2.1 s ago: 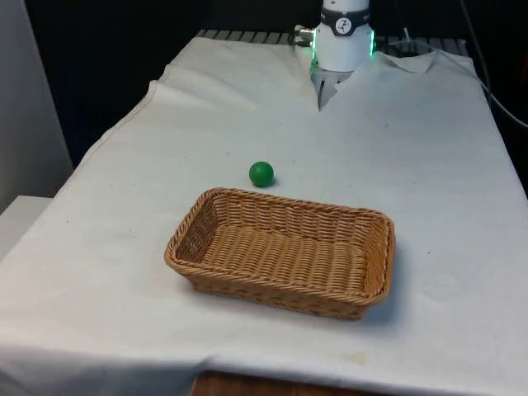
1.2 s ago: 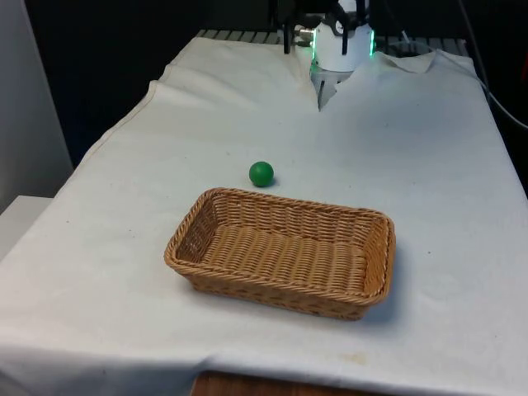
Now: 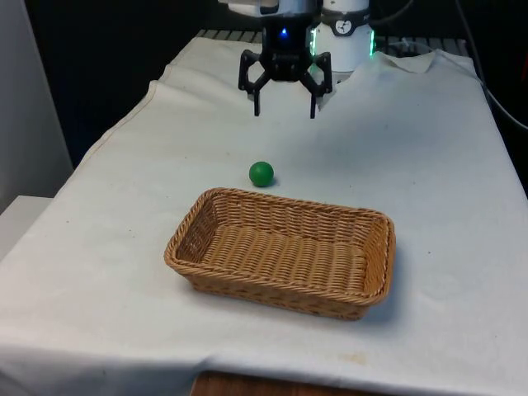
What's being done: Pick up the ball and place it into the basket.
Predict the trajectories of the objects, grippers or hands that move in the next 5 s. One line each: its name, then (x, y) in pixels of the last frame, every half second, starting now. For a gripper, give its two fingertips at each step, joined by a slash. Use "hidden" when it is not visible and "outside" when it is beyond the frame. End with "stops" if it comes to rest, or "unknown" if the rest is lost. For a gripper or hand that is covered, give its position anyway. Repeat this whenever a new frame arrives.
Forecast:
green ball: (262, 174) (262, 174) (262, 174) (262, 174) (263, 174) (271, 176) (272, 173) (272, 152) (272, 126) (273, 101) (283, 81)
black two-finger gripper: (257, 115)/(313, 117) (250, 135)/(304, 136) (248, 152)/(301, 153) (248, 164)/(299, 165) (249, 172)/(297, 173) (257, 177)/(290, 178) (258, 174)/(287, 174) (257, 154)/(287, 154) (257, 130)/(288, 128) (258, 104)/(290, 102) (266, 86)/(301, 82)

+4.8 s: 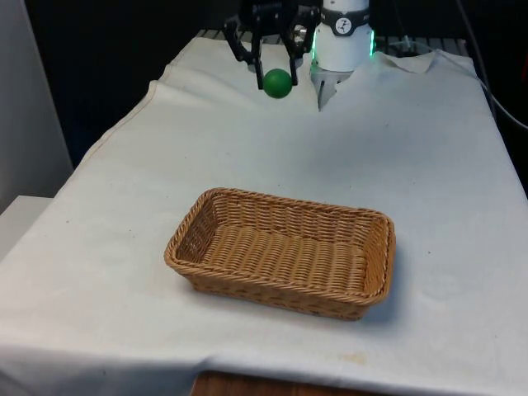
green ball: (277, 83) (291, 77) (305, 110) (319, 144) (328, 182) (332, 219) (337, 253) (293, 233) (256, 225) stops
black two-finger gripper: (261, 88)/(295, 84) (274, 82)/(310, 78) (287, 115)/(324, 111) (300, 148)/(339, 145) (309, 187)/(349, 183) (314, 223)/(352, 219) (311, 238)/(358, 235) (302, 233)/(368, 227) (306, 205)/(379, 196) (311, 176)/(384, 167) (315, 144)/(388, 136)

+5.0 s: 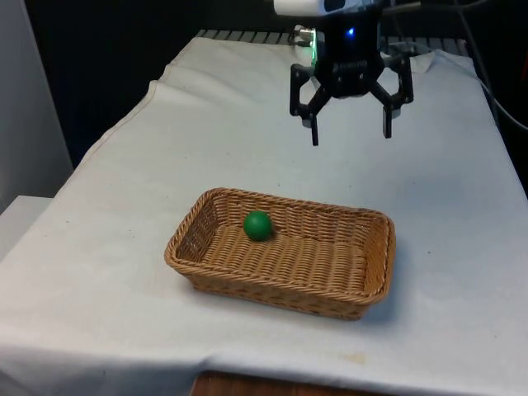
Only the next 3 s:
black two-finger gripper: (315, 144)/(388, 136) (313, 119)/(384, 112) (310, 94)/(380, 88) (314, 73)/(381, 66) (317, 64)/(384, 58) (319, 57)/(385, 52) (319, 56)/(385, 52)

